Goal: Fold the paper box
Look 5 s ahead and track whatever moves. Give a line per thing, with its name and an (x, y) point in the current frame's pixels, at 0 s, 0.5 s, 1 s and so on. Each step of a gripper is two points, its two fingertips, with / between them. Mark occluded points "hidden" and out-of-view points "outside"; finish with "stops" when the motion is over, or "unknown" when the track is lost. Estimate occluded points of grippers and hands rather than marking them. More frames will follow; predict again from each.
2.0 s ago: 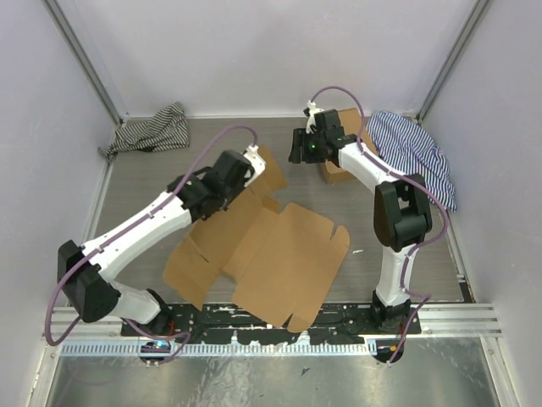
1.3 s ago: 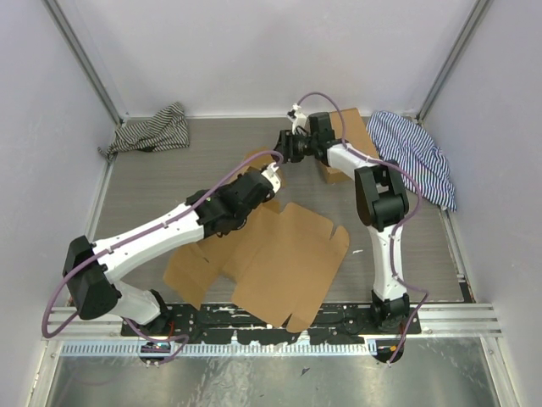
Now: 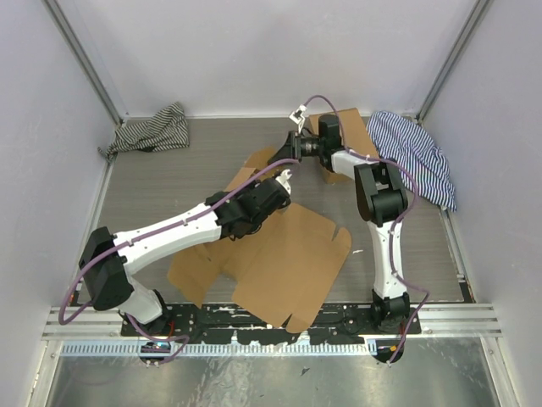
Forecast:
robot's left gripper: (232, 193)/(232, 193) (233, 194)/(233, 194) (237, 195)/(237, 195) (239, 197)/(239, 197) (240, 196)/(240, 196) (240, 197)/(240, 197) (241, 198)/(241, 198) (242, 197)/(242, 197) (245, 199)/(245, 199) (247, 201)/(247, 201) (252, 202)/(252, 202)
robot's right gripper: (268, 163)/(271, 162) (285, 143)/(284, 145) (265, 141)/(270, 142) (257, 164)/(260, 164) (268, 178)/(272, 178) (278, 182)/(283, 180) (278, 185)/(281, 182) (274, 188)/(276, 183) (278, 188)/(279, 181) (280, 194)/(280, 186) (282, 197)/(280, 189)

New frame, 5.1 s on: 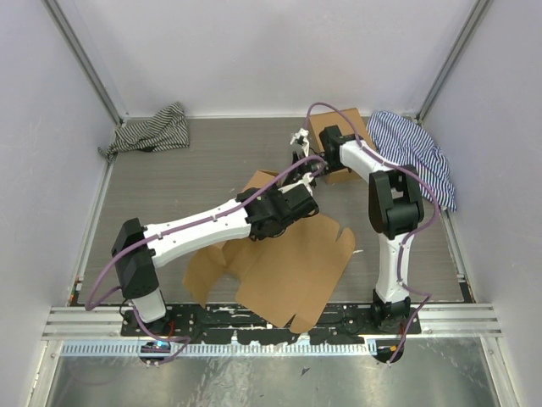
open cardboard box with lid flap: (268, 248) (268, 248) (269, 245) (270, 244) (270, 244) (272, 244) (271, 242) (262, 235) (258, 231) (264, 231) (267, 231)
robot's left gripper: (252, 202)/(252, 202) (252, 202)/(252, 202) (253, 203)/(253, 203) (252, 202)/(252, 202) (252, 201)/(252, 201) (250, 199)/(250, 199) (248, 196)/(249, 197) (238, 186)/(246, 191) (190, 176)/(208, 177) (163, 185)/(182, 180) (167, 190)/(185, 184)
robot's right gripper: (282, 197)/(280, 189) (276, 195)/(277, 189) (270, 197)/(274, 191) (268, 195)/(272, 189) (267, 194)/(270, 188) (267, 191)/(268, 189) (269, 187)/(270, 185) (277, 184)/(278, 183) (285, 185)/(286, 185) (299, 189)/(300, 189) (311, 193)/(312, 192)

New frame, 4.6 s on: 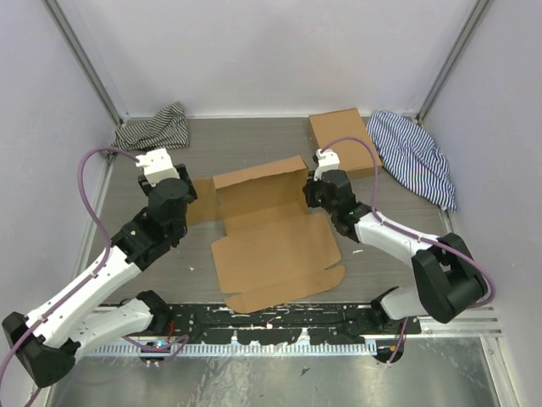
open cardboard box with lid flap: (265, 231) (266, 231) (263, 228) (260, 230) (259, 229) (264, 229) (265, 230) (264, 230) (261, 234) (256, 239) (256, 242)
robot's left gripper: (163, 181)/(183, 176) (164, 192)/(182, 185) (170, 190)/(185, 183) (144, 166)/(153, 157) (182, 189)/(188, 182) (188, 193)/(195, 189) (198, 203)/(206, 200) (209, 204)/(219, 203) (213, 199)/(224, 199) (204, 203)/(215, 202) (205, 199)/(205, 199)
robot's right gripper: (304, 189)/(306, 188) (312, 190)/(313, 190) (308, 188)/(309, 188) (300, 187)/(302, 187) (299, 186)/(300, 186) (299, 186)/(300, 186) (298, 186)/(299, 186) (298, 186)/(299, 186) (298, 190)/(299, 190) (292, 197)/(294, 197) (293, 199)/(295, 199)

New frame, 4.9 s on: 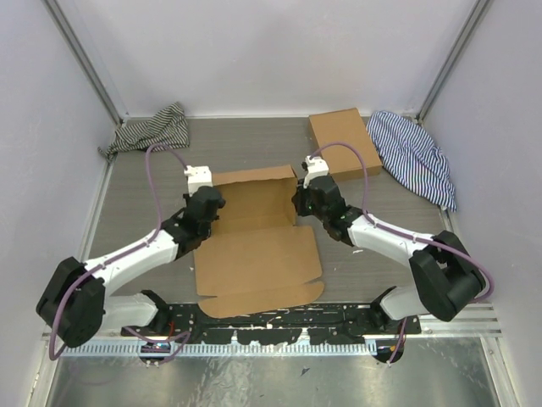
robot's left gripper: (205, 201)/(205, 201) (206, 198)/(206, 198) (200, 206)/(210, 205) (189, 209)/(200, 207) (187, 212)/(199, 211) (182, 224)/(194, 223) (181, 233)/(194, 232) (178, 239)/(190, 235) stops
robot's right gripper: (293, 199)/(295, 199) (295, 199)/(296, 199) (292, 197)/(294, 197) (291, 195)/(293, 195) (291, 196)/(292, 196) (291, 198)/(292, 198) (289, 201)/(291, 201) (288, 203)/(296, 202) (290, 177)/(311, 178) (284, 177)/(298, 179) (283, 189)/(294, 190)

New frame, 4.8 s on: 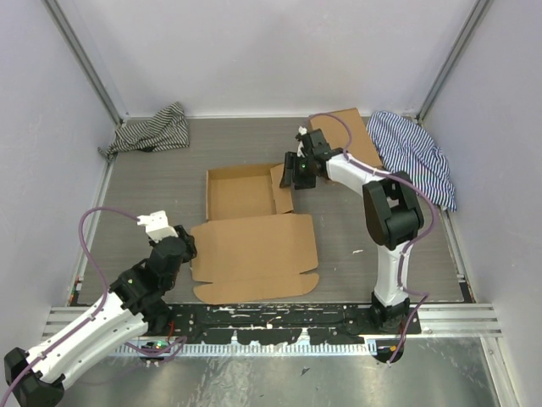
open cardboard box with lid flap: (253, 233) (258, 235) (263, 238) (264, 239) (265, 238) (258, 238) (257, 239) (257, 239) (257, 239) (254, 242) (240, 213)
robot's right gripper: (281, 186)/(294, 188) (290, 192)/(292, 192) (297, 195)/(304, 193) (298, 193)/(298, 193) (298, 194)/(305, 193) (294, 200)/(296, 200) (276, 173)/(295, 169) (250, 166)/(263, 154) (243, 182)/(253, 167) (250, 181)/(254, 175) (275, 171)/(275, 171)

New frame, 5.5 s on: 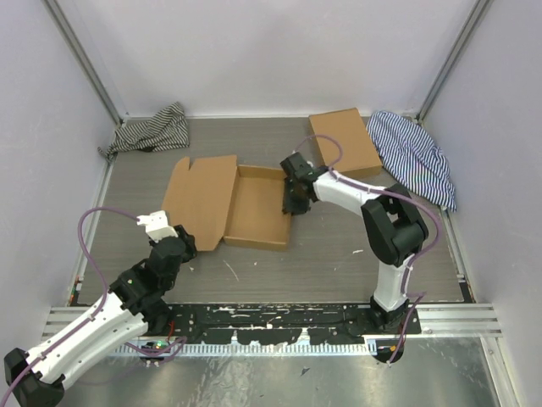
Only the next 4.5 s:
open cardboard box with lid flap: (226, 204) (184, 232) (175, 239) (175, 239) (195, 242) (217, 252) (204, 254) (202, 257) stops
robot's right gripper: (284, 213)/(290, 214) (241, 214)/(260, 207) (231, 191)/(247, 176) (219, 193)/(231, 179) (248, 198)/(251, 196) (275, 232)/(292, 227) (253, 207)/(267, 195) (249, 222)/(259, 211) (250, 223)/(261, 212) (245, 233)/(254, 223)

